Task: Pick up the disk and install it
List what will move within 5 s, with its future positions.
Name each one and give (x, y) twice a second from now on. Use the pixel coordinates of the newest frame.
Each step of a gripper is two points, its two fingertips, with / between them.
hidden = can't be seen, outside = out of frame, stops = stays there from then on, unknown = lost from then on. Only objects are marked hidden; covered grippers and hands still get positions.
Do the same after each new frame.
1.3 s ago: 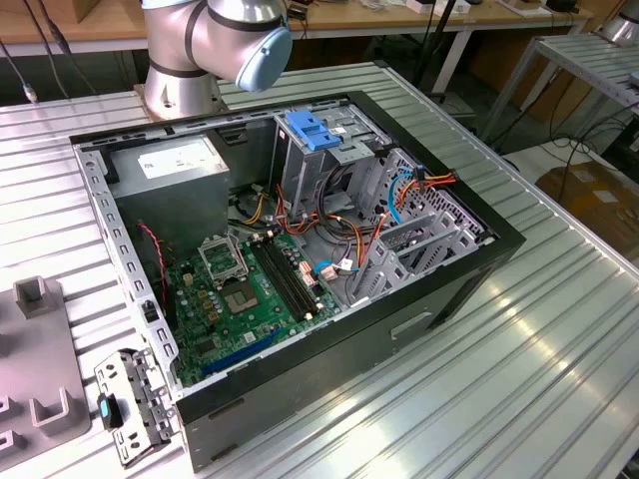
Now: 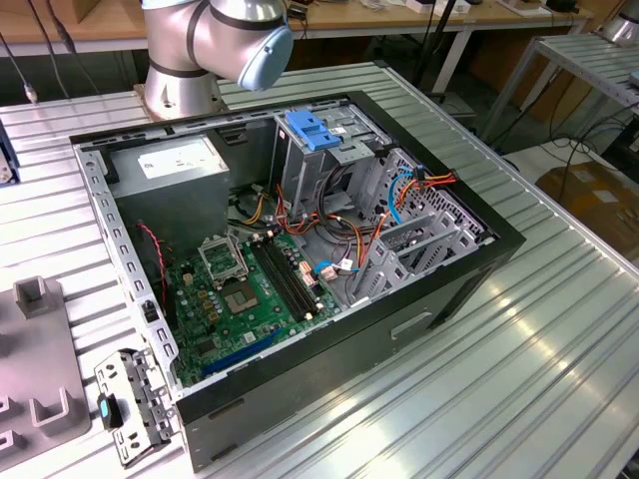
hard disk in blue caddy: (0, 104) (0, 102) (0, 100) (2, 97) (16, 95) (35, 94) (55, 91) (74, 90) (84, 89) (95, 87) (104, 87)
gripper: outside outside outside outside outside outside outside (1, 47)/(3, 66) (21, 46)/(24, 65) (31, 46)/(36, 65) (46, 45)/(51, 64)

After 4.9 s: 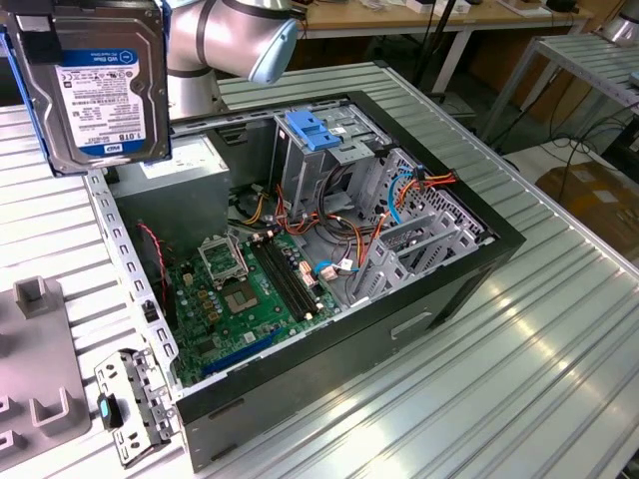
hard disk in blue caddy: (102, 87) (112, 86) (123, 85) (136, 84) (148, 82) (160, 81) (172, 80) (180, 79) (188, 78) (196, 78) (204, 77)
gripper: (43, 46)/(48, 64) (57, 45)/(62, 63) (69, 44)/(75, 62) (83, 43)/(89, 60) (98, 42)/(105, 59) (111, 41)/(118, 58) (125, 40)/(133, 57) (146, 39)/(155, 55) (160, 38)/(169, 54) stops

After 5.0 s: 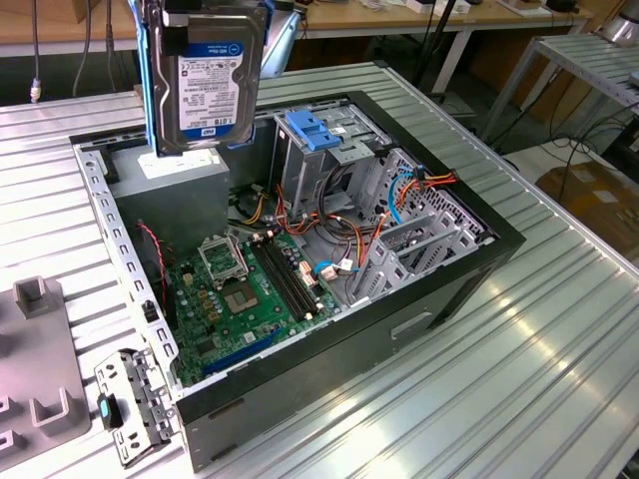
hard disk in blue caddy: (204, 77) (205, 78) (207, 81) (210, 84) (212, 87) (215, 90) (220, 95) (225, 101) (230, 107) (238, 111) (245, 114)
gripper: (165, 38)/(174, 54) (166, 40)/(175, 55) (167, 42)/(177, 58) (169, 44)/(179, 60) (171, 47)/(181, 63) (174, 50)/(184, 67) (178, 53)/(188, 70) (185, 63)/(196, 81) (190, 69)/(201, 88) (195, 74)/(206, 92) (209, 74)/(222, 93)

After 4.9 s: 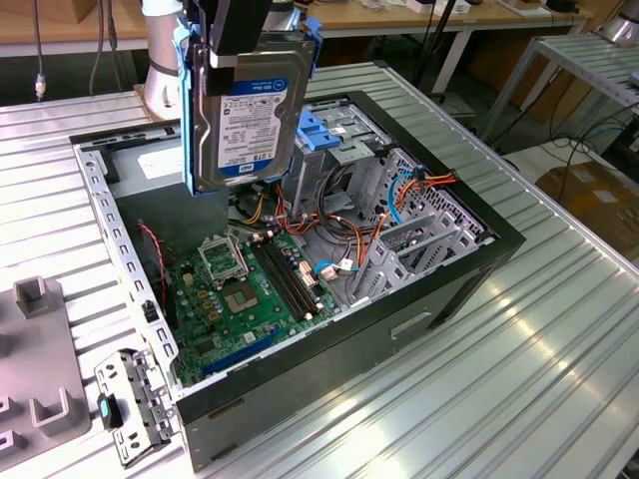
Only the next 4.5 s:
hard disk in blue caddy: (245, 114) (249, 113) (253, 112) (255, 112) (259, 117) (268, 127) (280, 142) (297, 148) (317, 148) (336, 144)
gripper: (207, 74)/(218, 93) (217, 74)/(229, 92) (217, 74)/(230, 92) (217, 74)/(230, 92) (219, 76)/(232, 94) (230, 90)/(243, 110) (241, 104)/(255, 124) (260, 112)/(275, 133) (283, 111)/(299, 131) (304, 108)/(321, 128)

